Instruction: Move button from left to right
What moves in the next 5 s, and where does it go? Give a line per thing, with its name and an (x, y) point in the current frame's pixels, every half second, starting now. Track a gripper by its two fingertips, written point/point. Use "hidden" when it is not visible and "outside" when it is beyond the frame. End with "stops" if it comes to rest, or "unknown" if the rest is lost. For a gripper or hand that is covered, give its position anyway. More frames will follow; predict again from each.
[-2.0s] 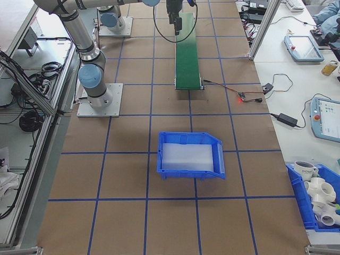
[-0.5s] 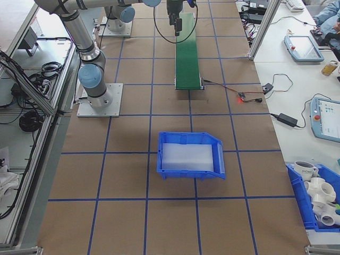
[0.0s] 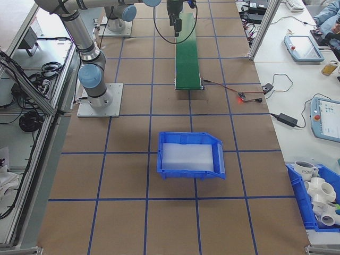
robot's left gripper: outside outside outside outside outside outside outside outside (187, 4)/(187, 4) (188, 11)/(188, 11) (186, 10)/(186, 15)

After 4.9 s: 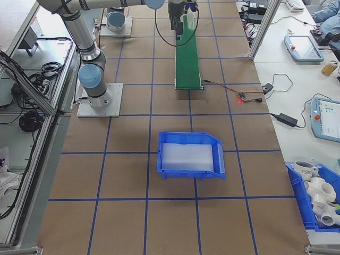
robot's left gripper: (187, 12)/(187, 13) (183, 11)/(183, 16) (181, 7)/(180, 13) outside/(178, 3) outside outside outside outside stops
robot's right gripper: (174, 30)/(178, 40) (175, 31)/(179, 41) (179, 31)/(183, 41) (182, 38)/(185, 48) (184, 53)/(186, 63) (185, 61)/(185, 72) (185, 60)/(185, 72) (186, 58)/(185, 70) stops

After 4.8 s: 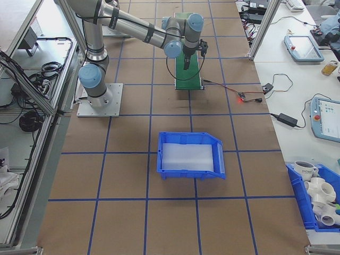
green push button: hidden hidden hidden hidden hidden hidden hidden (187, 143) (189, 150) (191, 156) (191, 155)
robot's right gripper: (187, 57)/(185, 69) (187, 55)/(186, 67) (187, 54)/(185, 65) (186, 62)/(185, 66) (190, 71)/(190, 71) (199, 85)/(199, 85) (194, 114)/(194, 114) (188, 149)/(189, 149) (186, 150)/(194, 162) (187, 146)/(198, 159) (182, 113)/(194, 126)

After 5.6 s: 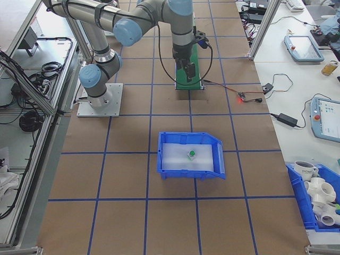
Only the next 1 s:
robot's right gripper: (180, 66)/(189, 78) (183, 35)/(187, 46) (181, 29)/(184, 38)

